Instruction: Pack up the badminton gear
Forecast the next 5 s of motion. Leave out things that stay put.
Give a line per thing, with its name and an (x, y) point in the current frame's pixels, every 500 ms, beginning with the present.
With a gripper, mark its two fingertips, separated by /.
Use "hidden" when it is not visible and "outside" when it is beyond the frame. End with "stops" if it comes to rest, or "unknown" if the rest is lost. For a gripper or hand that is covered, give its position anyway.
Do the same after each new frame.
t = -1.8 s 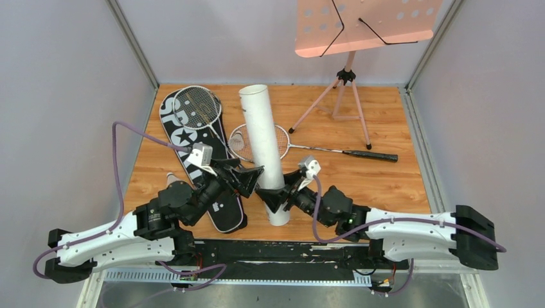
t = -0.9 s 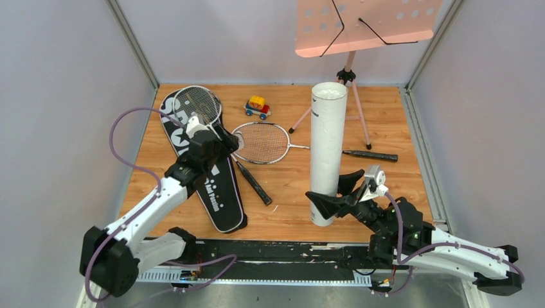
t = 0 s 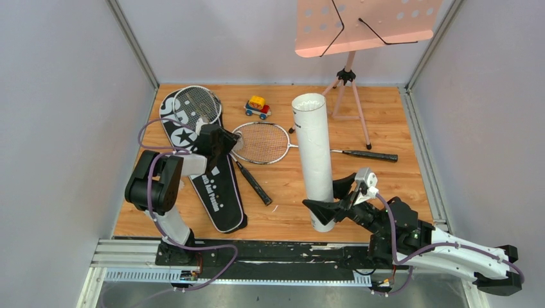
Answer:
white shuttlecock tube: (316, 164) (313, 167) (295, 173) (275, 181) (281, 189) (283, 186) (281, 188) (279, 190) (277, 192) (278, 193) (290, 186)
white shuttlecock: (237, 141) (236, 140) (223, 125) (213, 144) (204, 165) (213, 176) (218, 180) hidden hidden hidden hidden
robot's left gripper: (235, 140)/(238, 135) (236, 137)/(236, 137) (226, 126)/(226, 126) (214, 150)/(214, 150) (205, 172)/(205, 172) (215, 182)/(215, 182) (225, 184)/(225, 184) (233, 185)/(233, 185) (234, 186)/(235, 187) (220, 177)/(229, 186) (198, 151)/(214, 156)
robot's right gripper: (304, 201)/(313, 185) (303, 202)/(313, 185) (300, 202)/(310, 184) (297, 200)/(306, 182) (300, 199)/(307, 182) (302, 195)/(310, 179) (299, 198)/(307, 182) (298, 199)/(306, 182) (294, 198)/(302, 182) (295, 199)/(303, 183) (301, 196)/(312, 180)

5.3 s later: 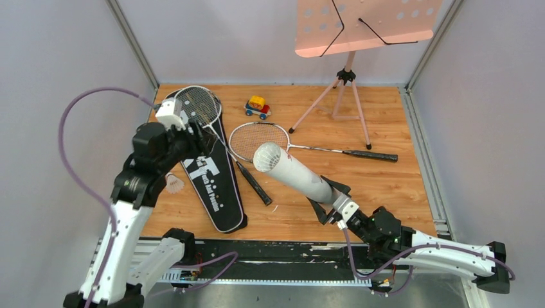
white shuttlecock tube: (300, 178) (312, 167) (332, 157) (339, 157) (339, 160) (339, 162) (338, 164) (330, 166) (310, 177) (291, 189) (284, 198)
white shuttlecock: (269, 158) (293, 133) (324, 104) (334, 96) (333, 100) (332, 102) (331, 104) (317, 108) hidden hidden hidden
white shuttlecock: (174, 182) (174, 182) (174, 182) hidden hidden hidden hidden hidden hidden (190, 157) (210, 171)
robot's left gripper: (201, 137)/(217, 136) (202, 142)/(218, 137) (191, 148)/(209, 141) (163, 165)/(185, 152) (163, 190)/(177, 177) (171, 183)/(179, 169) (175, 182)/(179, 169) (171, 180)/(171, 180) (169, 168)/(169, 168) (199, 152)/(199, 152) (210, 171)/(210, 171)
robot's right gripper: (305, 194)/(319, 178) (309, 194)/(323, 178) (318, 191)/(331, 176) (328, 191)/(341, 177) (326, 195)/(338, 180) (325, 199)/(335, 182) (324, 200)/(335, 183) (320, 202)/(330, 185) (311, 208)/(321, 192) (302, 211)/(310, 193) (307, 212)/(313, 194)

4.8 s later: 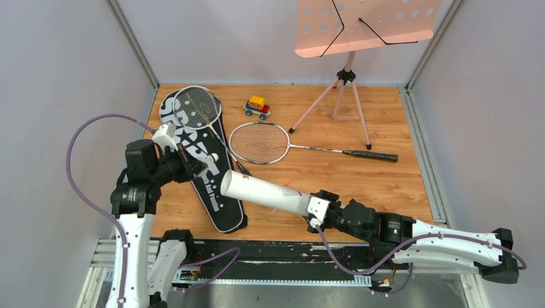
white shuttlecock tube: (279, 197) (295, 199) (297, 199) (293, 201) (290, 198) (289, 196) (286, 203) (287, 201) (287, 201) (290, 194) (306, 173)
white shuttlecock: (205, 168) (220, 179) (223, 188) (227, 193) (228, 190) (230, 186) (227, 198) hidden hidden hidden hidden
robot's left gripper: (206, 165)/(206, 165) (219, 181)/(219, 181) (226, 190)/(226, 190) (232, 192)/(232, 192) (234, 184)/(236, 186) (224, 170)/(230, 181) (211, 167)/(224, 178) (218, 172)/(229, 185) (224, 177)/(234, 188) (219, 171)/(229, 185) (223, 172)/(234, 174)
robot's right gripper: (303, 214)/(310, 195) (316, 210)/(321, 193) (317, 210)/(323, 192) (315, 211)/(321, 193) (308, 209)/(315, 192) (307, 208)/(315, 190) (306, 211)/(313, 193) (307, 210)/(315, 191) (306, 211)/(314, 193) (308, 209)/(318, 190) (313, 196)/(327, 179)

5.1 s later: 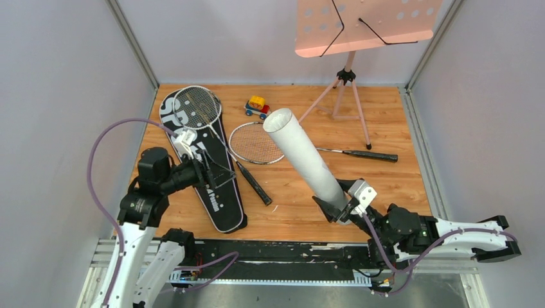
white shuttlecock tube: (310, 168) (333, 162) (346, 158) (347, 158) (347, 159) (346, 159) (345, 160) (334, 167) (285, 196) (274, 212) (271, 205)
clear plastic tube lid: hidden (327, 208) (327, 208) (327, 208) (327, 208) (322, 206) (299, 204) (273, 173) (240, 162) (190, 175) (207, 198)
robot's left gripper: (225, 174)/(236, 173) (266, 186)/(279, 187) (311, 192)/(322, 195) (315, 200)/(324, 204) (317, 202)/(322, 204) (311, 201)/(311, 201) (293, 202)/(293, 202) (267, 169)/(267, 169) (230, 160)/(230, 160) (183, 171)/(183, 171) (204, 191)/(204, 191)
robot's right gripper: (314, 197)/(328, 180) (326, 193)/(340, 178) (334, 193)/(347, 178) (334, 194)/(347, 179) (335, 194)/(347, 179) (334, 194)/(347, 180) (334, 195)/(347, 180) (329, 198)/(342, 182) (301, 214)/(311, 195) (290, 218)/(298, 200) (288, 211)/(297, 194)

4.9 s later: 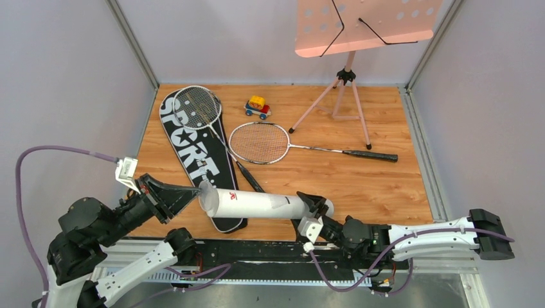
robot's left gripper: (202, 189)/(202, 189) (211, 197)/(211, 197) (207, 196)/(207, 196) (206, 195)/(206, 195) (206, 194)/(206, 194) (208, 194)/(208, 194) (211, 195)/(211, 195) (211, 195)/(211, 195) (210, 196)/(210, 196) (204, 195)/(214, 200) (209, 195)/(219, 202)

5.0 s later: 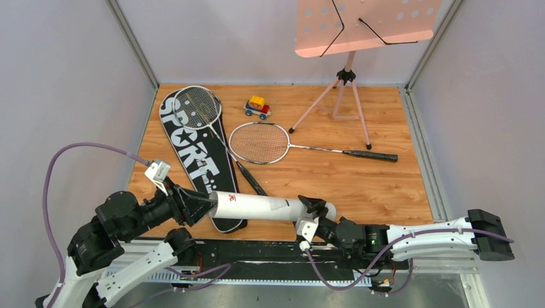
white shuttlecock tube: (272, 208) (271, 206) (268, 196) (269, 179) (316, 176) (350, 193) (361, 199) stops
clear plastic tube lid: (213, 204) (212, 200) (217, 178) (231, 137) (322, 126) (390, 160) (408, 174) stops
robot's left gripper: (209, 195)/(219, 202) (207, 193)/(217, 199) (201, 193)/(211, 198) (172, 171)/(190, 176) (187, 170)/(213, 176) (191, 170)/(217, 177) (192, 170)/(218, 177) (191, 169)/(217, 176) stops
robot's right gripper: (290, 215)/(297, 198) (288, 215)/(295, 198) (284, 215)/(291, 197) (276, 206)/(288, 191) (295, 190)/(310, 192) (335, 199)/(344, 214) (340, 198)/(351, 221) (330, 186)/(341, 208) (277, 176)/(294, 176) (248, 181)/(259, 175) (245, 180)/(254, 175)

